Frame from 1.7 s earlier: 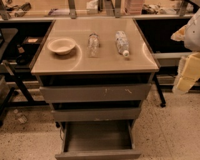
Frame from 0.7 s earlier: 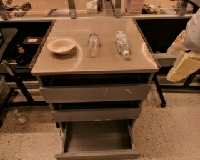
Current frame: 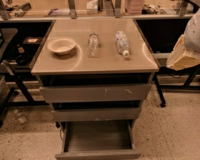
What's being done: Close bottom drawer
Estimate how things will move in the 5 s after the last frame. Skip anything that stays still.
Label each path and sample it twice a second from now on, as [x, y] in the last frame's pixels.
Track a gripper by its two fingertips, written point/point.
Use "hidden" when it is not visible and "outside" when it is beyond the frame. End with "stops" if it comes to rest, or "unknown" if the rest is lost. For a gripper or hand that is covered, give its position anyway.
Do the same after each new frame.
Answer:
robot gripper with yellow fingers: [167, 67]/[167, 64] [168, 74]/[168, 71] [167, 91]/[167, 88] [165, 112]/[166, 109] [164, 134]/[165, 131] [161, 142]/[162, 139] [158, 150]/[160, 147] [152, 159]/[153, 158] [148, 159]/[150, 158] [145, 159]/[147, 159] [143, 159]/[144, 159]

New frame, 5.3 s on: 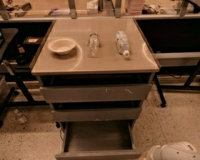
grey wooden drawer: [98, 139] [98, 139] [98, 139] [98, 139] [98, 139] [98, 139] [98, 139] [98, 138] [98, 138] [98, 136] [98, 133]
robot gripper with yellow fingers: [138, 159]/[139, 158] [136, 159]/[138, 159] [134, 159]/[136, 159] [132, 159]/[133, 159] [129, 159]/[131, 159] [128, 159]/[129, 159] [125, 159]/[126, 159] [125, 159]/[126, 157] [124, 156]/[125, 155] [122, 154]/[123, 152] [120, 150]/[122, 148]

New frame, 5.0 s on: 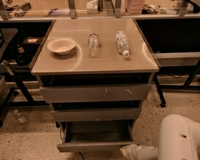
grey wooden drawer: [98, 133] [98, 130] [98, 128] [98, 126] [98, 124] stops
robot gripper with yellow fingers: [120, 150]/[122, 148] [120, 147]/[121, 145] [121, 144]/[122, 142] [119, 140]/[120, 138] [116, 136]/[118, 134] [117, 133]/[118, 132] [122, 134]/[124, 132] [128, 127]/[129, 125] [128, 123]/[129, 122] [127, 124]/[129, 123] [125, 127]/[126, 126]

